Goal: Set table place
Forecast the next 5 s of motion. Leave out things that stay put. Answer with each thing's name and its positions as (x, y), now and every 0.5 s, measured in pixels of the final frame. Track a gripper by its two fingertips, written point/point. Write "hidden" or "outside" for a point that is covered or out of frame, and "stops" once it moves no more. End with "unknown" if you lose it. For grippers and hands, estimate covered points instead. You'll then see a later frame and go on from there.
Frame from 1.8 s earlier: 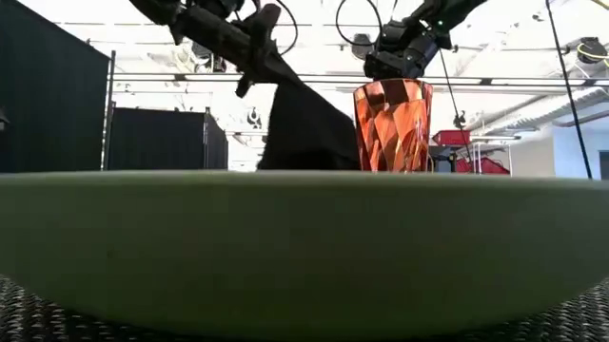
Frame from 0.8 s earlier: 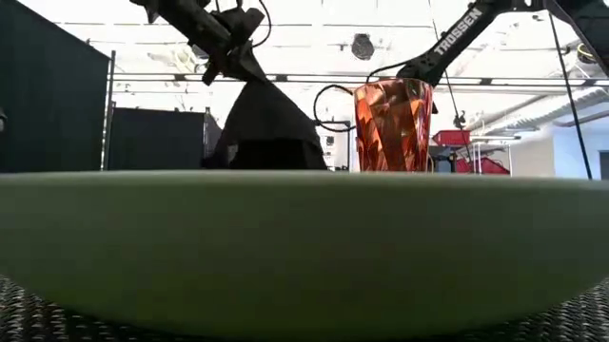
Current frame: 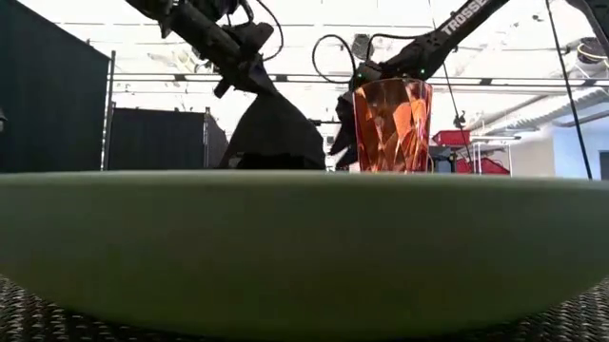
black cloth napkin: (274, 145) (280, 147) (282, 146) (286, 144) (302, 141) (309, 144) (310, 143) (310, 132) (312, 141) (321, 160) hidden
left gripper: (279, 95)/(275, 98) (289, 97)/(285, 100) (290, 100)/(286, 102) (294, 97)/(290, 99) (312, 96)/(308, 99) (317, 99)/(313, 102) (313, 101)/(309, 104) (307, 99)/(304, 102) (312, 98)/(308, 103) (314, 97)/(310, 105) (290, 115)/(282, 121)
right gripper: (329, 155)/(336, 167) (324, 149)/(333, 164) (316, 121)/(323, 145) (312, 93)/(317, 124) (311, 76)/(321, 105) (310, 76)/(316, 97) (310, 82)/(313, 94) (310, 70)/(313, 76) (322, 70)/(340, 85) (347, 83)/(373, 97) (377, 112)/(396, 114)

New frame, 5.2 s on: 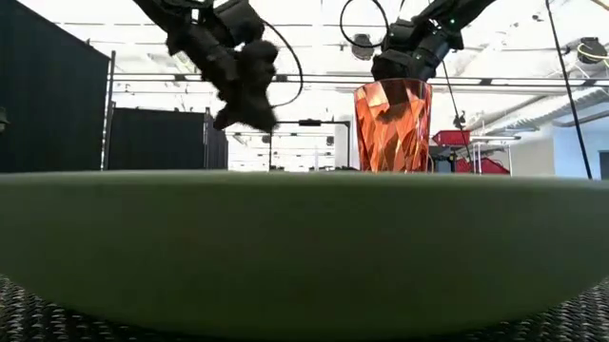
left gripper: (276, 127)/(266, 132) (241, 164)/(234, 165) (241, 179)/(234, 179) (242, 193)/(235, 193) (243, 187)/(236, 187) (243, 150)/(238, 150) (244, 114)/(241, 114) (207, 47)/(204, 49) (203, 115)/(199, 119) (212, 151)/(204, 158) (221, 167)/(209, 174)
right gripper: (378, 118)/(396, 120) (381, 117)/(398, 119) (381, 117)/(398, 119) (381, 117)/(398, 119) (381, 117)/(398, 119) (382, 116)/(399, 118) (383, 116)/(400, 118) (400, 148)/(417, 150) (402, 155)/(419, 157) (389, 145)/(406, 148) (383, 138)/(400, 142)

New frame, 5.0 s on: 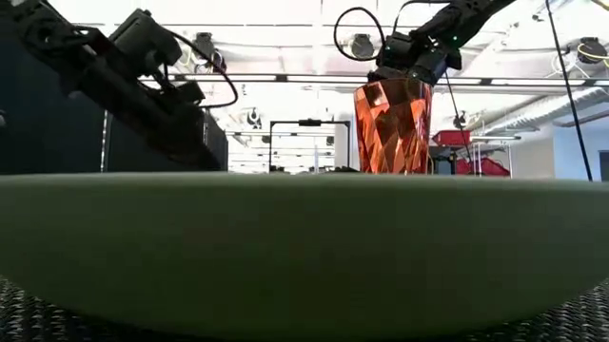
left gripper: (221, 167)/(209, 174) (219, 181)/(205, 189) (217, 189)/(201, 196) (219, 192)/(206, 198) (220, 193)/(211, 197) (223, 191)/(212, 196) (226, 189)/(213, 195) (219, 191)/(210, 196) (209, 195)/(205, 198) (208, 194)/(205, 197) (235, 162)/(231, 164)
right gripper: (383, 138)/(400, 142) (383, 137)/(400, 141) (383, 137)/(400, 141) (383, 137)/(400, 141) (383, 137)/(400, 141) (383, 137)/(400, 141) (383, 137)/(400, 141) (383, 137)/(400, 141) (383, 137)/(400, 141) (383, 137)/(400, 141) (364, 125)/(376, 131)

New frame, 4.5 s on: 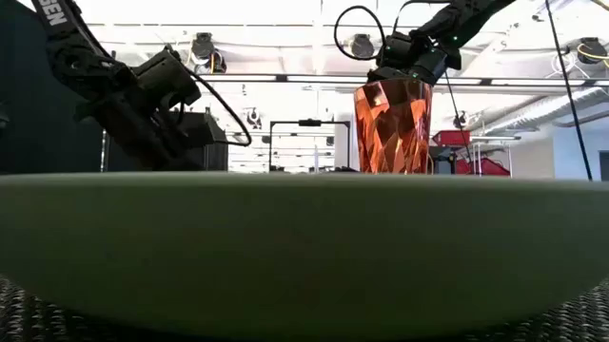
black cloth napkin: hidden hidden hidden (304, 157) (331, 146) (330, 143) (329, 137) (325, 140) (320, 143) (316, 145) (306, 141)
left gripper: (208, 194)/(205, 197) (235, 162)/(231, 164) (262, 129)/(258, 132) (288, 97)/(285, 100) (304, 66)/(300, 68) (307, 61)/(304, 64) (310, 53)/(306, 56) (300, 61)/(297, 63) (291, 68)/(287, 71) (281, 76)/(277, 78) (279, 57)/(275, 60)
right gripper: (383, 137)/(400, 141) (364, 125)/(376, 131) (346, 113)/(352, 121) (328, 102)/(328, 111) (318, 99)/(323, 114) (322, 108)/(333, 121) (329, 114)/(346, 123) (339, 117)/(357, 126) (350, 120)/(368, 128) (360, 123)/(379, 130) (392, 147)/(411, 151)

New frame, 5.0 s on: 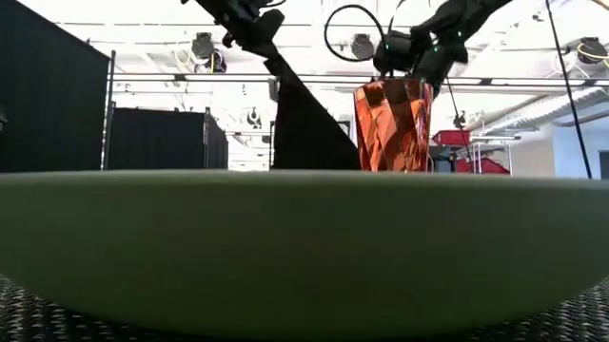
black cloth napkin: (306, 141) (306, 144) (306, 147) (305, 147) (299, 142) (290, 134) (284, 129) (276, 136) (275, 138) stops
left gripper: (279, 57)/(275, 60) (282, 68)/(278, 71) (286, 79)/(282, 81) (286, 81)/(283, 84) (282, 69)/(278, 71) (274, 48)/(270, 51) (270, 37)/(266, 40) (272, 53)/(268, 55) stops
right gripper: (392, 147)/(411, 151) (389, 168)/(407, 171) (386, 188)/(402, 191) (381, 177)/(397, 180) (377, 151)/(393, 155) (375, 121)/(390, 125) (364, 123)/(380, 127) (326, 172)/(343, 177) (324, 192)/(336, 196) (328, 195)/(334, 197) (333, 178)/(338, 180)

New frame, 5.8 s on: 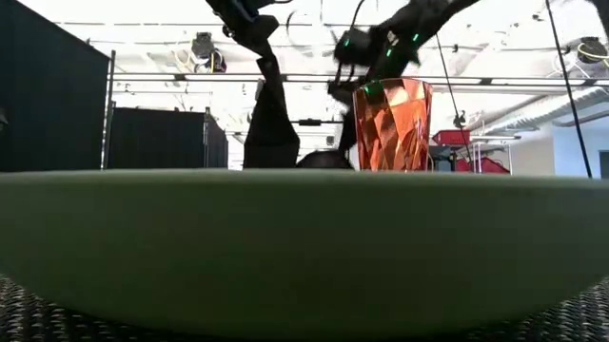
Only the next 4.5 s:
black cloth napkin: (285, 143) (302, 130) (318, 116) (335, 103) (341, 95) (329, 117) (317, 139) (309, 152) (303, 161) (278, 161)
left gripper: (272, 57)/(268, 59) outside outside outside outside outside outside (254, 80)/(249, 82) (253, 102)/(248, 104) (259, 102)/(254, 104)
right gripper: (340, 151)/(344, 153) (356, 101)/(361, 102) (373, 50)/(377, 51) (389, 0)/(394, 0) outside outside outside (417, 99)/(422, 100) (422, 101)/(429, 99) (425, 111)/(437, 114)

